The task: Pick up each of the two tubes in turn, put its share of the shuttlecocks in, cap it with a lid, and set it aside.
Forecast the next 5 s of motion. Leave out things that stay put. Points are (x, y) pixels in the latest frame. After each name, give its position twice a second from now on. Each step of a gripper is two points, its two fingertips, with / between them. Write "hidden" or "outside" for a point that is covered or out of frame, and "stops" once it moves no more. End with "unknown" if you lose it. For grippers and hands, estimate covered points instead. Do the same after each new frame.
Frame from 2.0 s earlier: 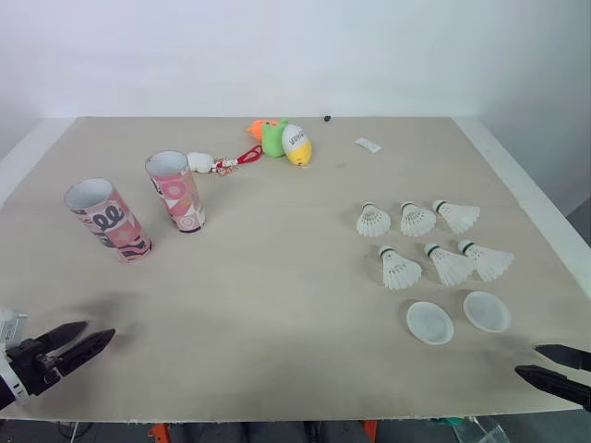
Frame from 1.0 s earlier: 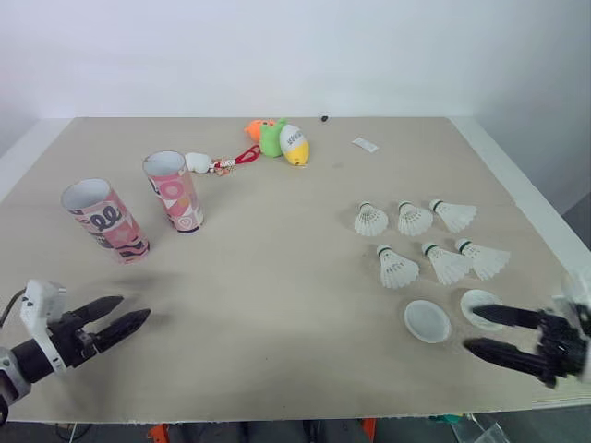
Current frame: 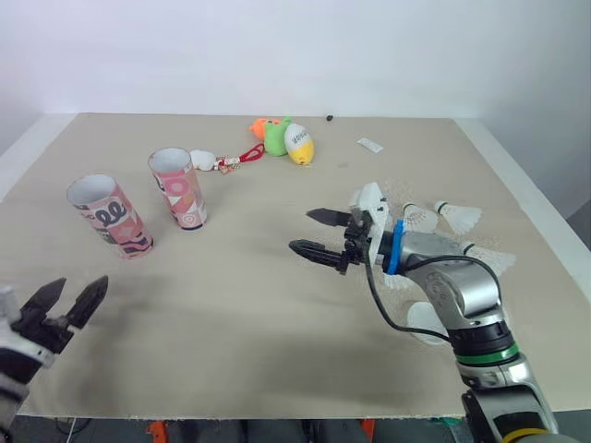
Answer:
pink tube with dark lettering: (109, 221) (111, 214) (113, 207) (109, 204) (111, 199) (142, 251) (178, 269) (199, 268) (209, 268) (215, 269) (221, 270)
white shuttlecock: (398, 269) hidden hidden hidden hidden (403, 268) (403, 268) (403, 268) (403, 268) (390, 253) (345, 236)
left gripper: (66, 278)/(107, 276) (90, 251)/(131, 253) (115, 224)/(154, 231) (111, 221)/(151, 226) (110, 214)/(145, 220) (132, 265)/(154, 288) (161, 277)/(168, 305) (179, 274)/(185, 300) (187, 273)/(193, 299) (194, 274)/(200, 301) (200, 275)/(206, 302)
right gripper: (306, 213)/(288, 245) (308, 216)/(287, 249) (310, 220)/(285, 253) (308, 222)/(284, 256) (308, 222)/(284, 256) (341, 249)/(334, 297) (366, 286)/(342, 322) (392, 285)/(356, 304) (401, 274)/(363, 284) (385, 252)/(362, 260) (344, 235)/(338, 247)

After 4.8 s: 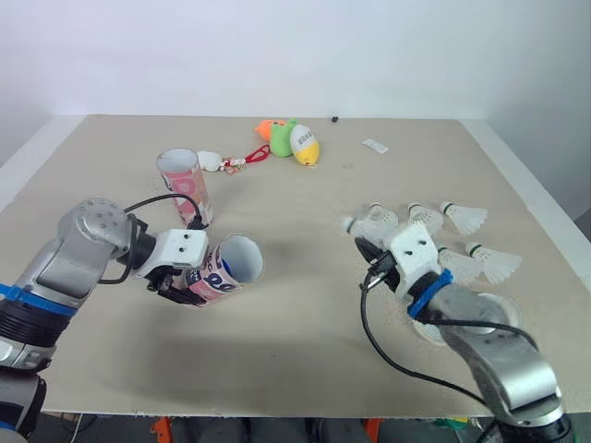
white shuttlecock: (368, 230) (311, 244) (254, 259) (229, 265) (228, 265) (226, 265) (225, 266) (227, 266) (227, 266) hidden hidden
white shuttlecock: (378, 221) hidden hidden (378, 221) (376, 221) (373, 221) (367, 217) (320, 193) (277, 227) (262, 245) (252, 255)
right gripper: (365, 234)/(355, 239) (314, 235)/(313, 259) (263, 236)/(272, 280) (314, 236)/(304, 267) (369, 227)/(339, 243) (370, 219)/(344, 229) (363, 213)/(349, 217) (312, 198)/(306, 202) (270, 238)/(267, 244) (323, 264)/(314, 276) (397, 284)/(380, 301)

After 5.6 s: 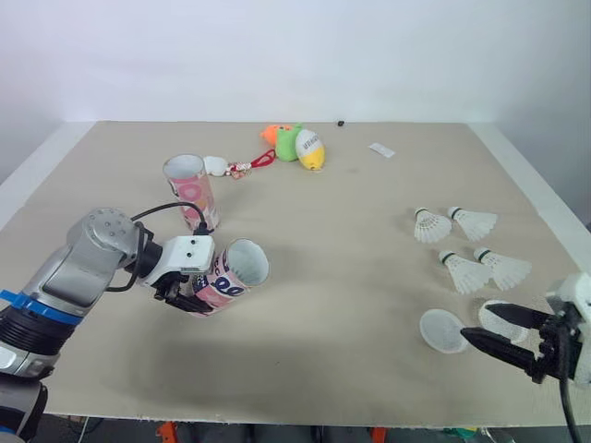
pink tube with dark lettering: (228, 277) (228, 277) (229, 278) (229, 277) (228, 275) (228, 274) (228, 274) (228, 274) (223, 274) (226, 269) (261, 265)
white shuttlecock: (465, 272) (447, 270) (428, 267) (397, 263) (314, 255) (251, 257) (245, 260) (244, 261) hidden (238, 256) (266, 246)
left gripper: (207, 281)/(214, 310) (207, 282)/(215, 311) (208, 283)/(215, 312) (208, 283)/(215, 312) (207, 281)/(214, 310) (206, 280)/(213, 308) (207, 280)/(214, 307) (206, 280)/(213, 307) (203, 280)/(211, 307) (208, 276)/(215, 304) (250, 273)/(259, 303)
right gripper: (485, 306)/(460, 331) (458, 295)/(440, 313) (431, 284)/(420, 294) (394, 272)/(389, 279) (317, 258)/(317, 274) (258, 245)/(276, 288) (259, 215)/(272, 255) (248, 246)/(251, 259) (231, 259)/(233, 266) (231, 246)/(234, 253) (339, 200)/(338, 206)

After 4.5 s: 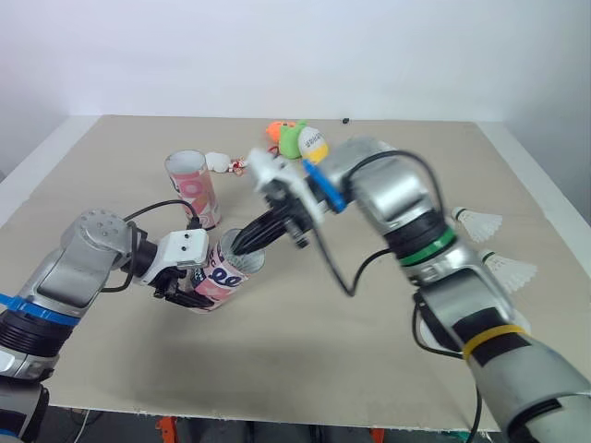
pink tube with dark lettering: (226, 269) (261, 265) (277, 258) (303, 263) (321, 266) (317, 264) (316, 267) (320, 271) stops
white shuttlecock: (238, 256) (266, 246) (277, 234) (304, 246) (323, 253) (318, 246) (318, 246) (322, 253) (324, 258) hidden hidden
round white plastic lid: (445, 332) (454, 337) (454, 337) (452, 332) (451, 329) (444, 313) (416, 269) (362, 244) (336, 243) (330, 245) (326, 246)
yellow and white egg-shaped toy: (311, 148) (319, 140) (319, 140) (315, 144) (307, 150) (288, 163) (293, 161) stops
left gripper: (208, 276)/(215, 304) (250, 273)/(259, 303) (279, 269)/(288, 298) (304, 272)/(312, 300) (322, 273)/(330, 300) (320, 271)/(329, 299) (318, 275)/(325, 303) (320, 280)/(325, 308) (319, 281)/(324, 309) stops
right gripper: (231, 246)/(234, 253) (339, 200)/(338, 206) (394, 246)/(394, 258) (432, 270)/(430, 295) (459, 289)/(455, 324) (436, 289)/(435, 297) (411, 243)/(409, 251) (351, 215)/(352, 223) (319, 219)/(321, 226) (311, 224)/(314, 231) (308, 225)/(311, 231)

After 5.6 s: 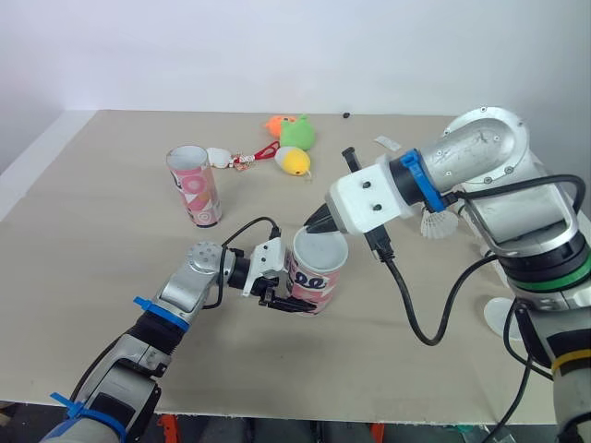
pink tube with dark lettering: (316, 271) (318, 272) (317, 272) (316, 271) (316, 271) (314, 271) (309, 270) (309, 270) (309, 263) (308, 258) (308, 258)
round white plastic lid: (320, 247) (324, 251) (322, 250) (320, 249) (320, 249) (319, 249) (314, 248) (313, 248) (312, 238) (308, 233) (310, 232)
left gripper: (312, 279)/(317, 307) (313, 279)/(317, 308) (312, 279)/(317, 308) (311, 279)/(316, 307) (311, 279)/(316, 307) (310, 278)/(315, 307) (307, 277)/(312, 305) (307, 277)/(312, 306) (306, 273)/(313, 302) (290, 267)/(292, 307) (248, 245)/(255, 289)
right gripper: (304, 225)/(307, 232) (307, 229)/(311, 236) (302, 225)/(312, 239) (302, 226)/(313, 241) (309, 232)/(315, 242) (311, 239)/(314, 245) (304, 247)/(308, 253) (303, 235)/(311, 251) (342, 218)/(356, 261) (375, 250)/(382, 303) (328, 266)/(321, 309)

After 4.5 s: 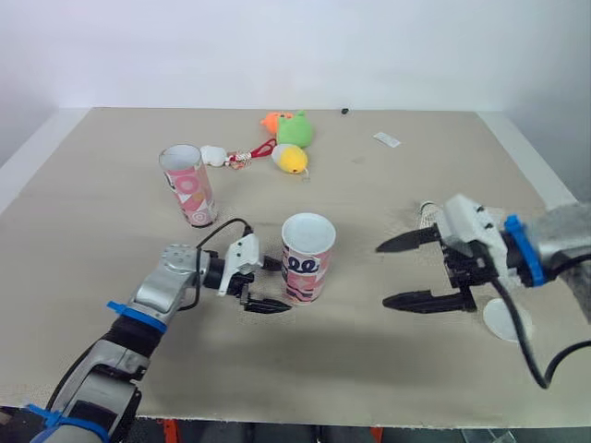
pink tube with dark lettering: (308, 258) (308, 258) (301, 255) (298, 251) (528, 123) (573, 226) (574, 231) (573, 242) (573, 242) (568, 221) (573, 253)
round white plastic lid: (308, 233) (310, 232) (302, 231) (296, 224) (565, 79) hidden hidden hidden hidden (589, 189) hidden
yellow and white egg-shaped toy: (290, 159) (290, 159) (290, 159) (290, 159) (290, 159) (283, 157) (283, 157) (283, 157) (283, 157) (272, 159) (287, 154)
left gripper: (290, 267)/(292, 307) (248, 245)/(255, 289) (236, 234)/(246, 280) (239, 231)/(249, 276) (314, 196)/(334, 234) (344, 186)/(368, 220) (343, 191)/(364, 226) (349, 194)/(369, 229) (339, 197)/(358, 233) (235, 229)/(261, 255) (164, 239)/(203, 248)
right gripper: (375, 250)/(382, 303) (328, 266)/(321, 309) (300, 257)/(285, 295) (295, 256)/(281, 281) (494, 132)/(471, 150) (560, 226)/(534, 242) (560, 231)/(528, 244) (585, 242)/(552, 254) (589, 264)/(544, 275) (422, 233)/(401, 263) (350, 191)/(325, 216)

